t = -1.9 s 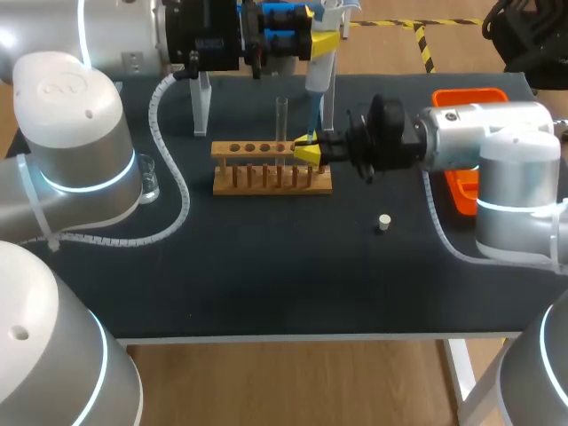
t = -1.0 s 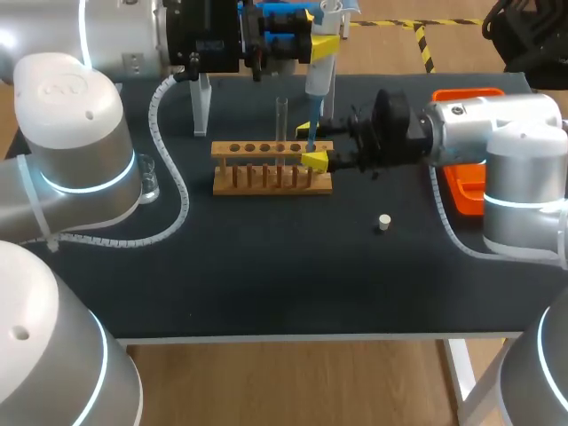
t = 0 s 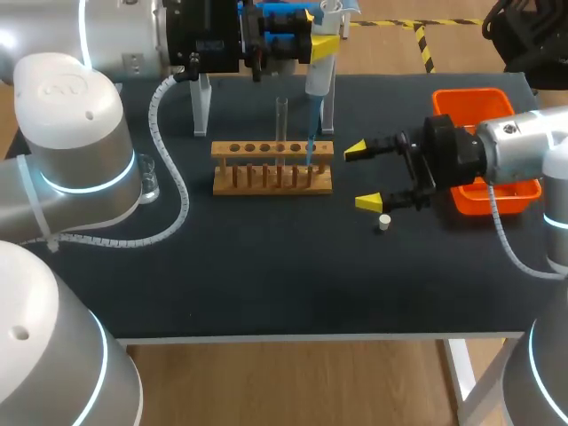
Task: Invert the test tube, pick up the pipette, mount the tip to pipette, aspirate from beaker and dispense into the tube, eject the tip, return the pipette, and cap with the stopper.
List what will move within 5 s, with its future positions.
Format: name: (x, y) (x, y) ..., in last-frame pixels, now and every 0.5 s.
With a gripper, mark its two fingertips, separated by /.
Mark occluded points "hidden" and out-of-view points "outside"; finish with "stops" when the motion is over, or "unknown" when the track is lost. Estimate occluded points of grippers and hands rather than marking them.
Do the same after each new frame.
white and blue pipette: (324, 54) (324, 54) (302, 57) (275, 60) (212, 64) (164, 68) (134, 63) (119, 61) (115, 62) stops
blue pipette tip: (310, 151) (310, 151) (292, 151) (271, 151) (216, 151) (176, 152) (150, 146) (139, 144) stops
robot's left gripper: (336, 26)/(339, 37) (336, 26)/(339, 37) (333, 24)/(336, 36) (283, 34)/(286, 46) (215, 38)/(218, 50) (167, 43)/(170, 53) (138, 38)/(141, 49) (122, 36)/(124, 46) (118, 38)/(120, 48) stops

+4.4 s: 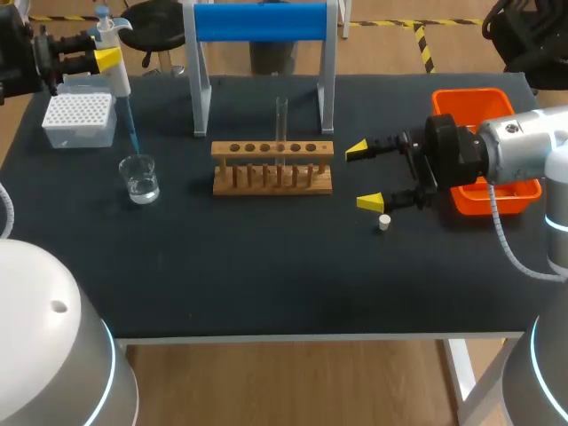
robot's right gripper: (353, 200)/(343, 159) (353, 200)/(343, 159) (353, 200)/(343, 160) (329, 202)/(322, 161) (294, 206)/(294, 165) (270, 210)/(273, 169) (242, 213)/(250, 174) (216, 216)/(228, 178) (194, 218)/(208, 179) (186, 216)/(205, 178) (182, 216)/(203, 180)

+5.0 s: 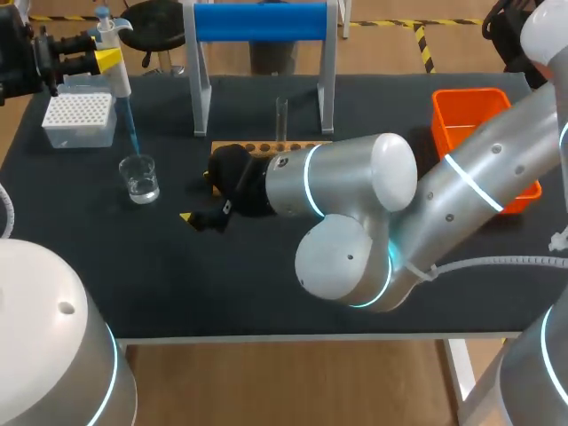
white and blue pipette: (114, 64) (114, 64) (114, 64) (113, 64) (112, 66) (107, 67) (111, 75) (116, 86) (118, 94) (118, 98) (119, 101)
blue pipette tip: (136, 146) (136, 146) (136, 146) (135, 147) (133, 147) (129, 147) (132, 153) (137, 161) (139, 167) (140, 171) (140, 173)
robot's left gripper: (117, 40)/(120, 50) (117, 40)/(120, 50) (117, 40)/(120, 50) (117, 40)/(120, 50) (115, 41)/(118, 51) (109, 44)/(112, 54) (115, 52)/(118, 61) (120, 64)/(123, 73) (121, 72)/(124, 80) (122, 77)/(124, 85) (122, 80)/(124, 88)

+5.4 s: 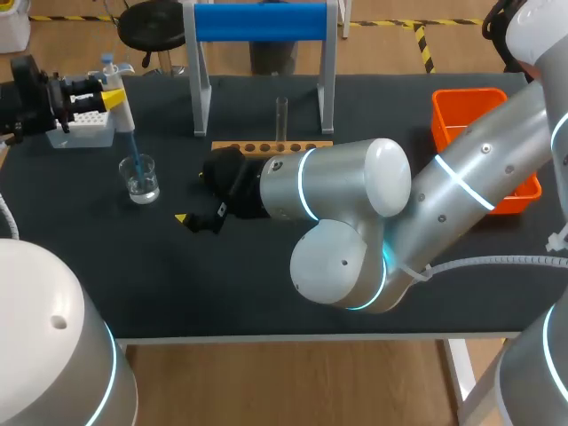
robot's right gripper: (177, 217)/(198, 181) (177, 217)/(198, 181) (177, 217)/(198, 181) (174, 215)/(195, 177) (171, 195)/(191, 154) (171, 162)/(190, 121) (165, 125)/(182, 84) (156, 85)/(161, 70) (138, 54)/(138, 54) (122, 47)/(122, 47) (104, 44)/(104, 44)

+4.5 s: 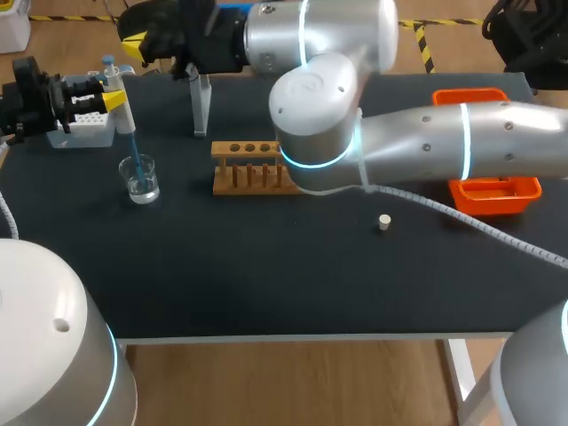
robot's right gripper: (122, 47)/(122, 47) (104, 44)/(104, 44) (92, 44)/(93, 44) (89, 46)/(89, 46) (91, 51)/(91, 51) (91, 57)/(91, 57) (93, 64)/(93, 64) (95, 69)/(95, 68) (91, 41)/(91, 41) (103, 31)/(117, 7) (167, 20)/outside

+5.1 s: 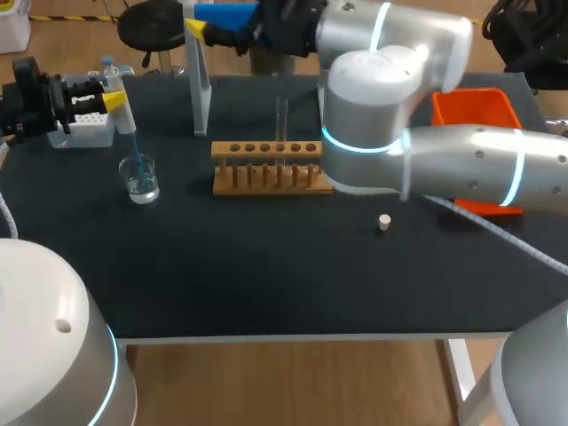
robot's right gripper: (184, 22)/outside (238, 49)/(254, 13) (269, 75)/(276, 38) (274, 92)/(275, 56) (282, 103)/(279, 69) (286, 111)/(284, 79) (286, 120)/(284, 89) (281, 131)/(279, 99) (271, 136)/(270, 104) (266, 140)/(266, 107) (262, 139)/(262, 106)

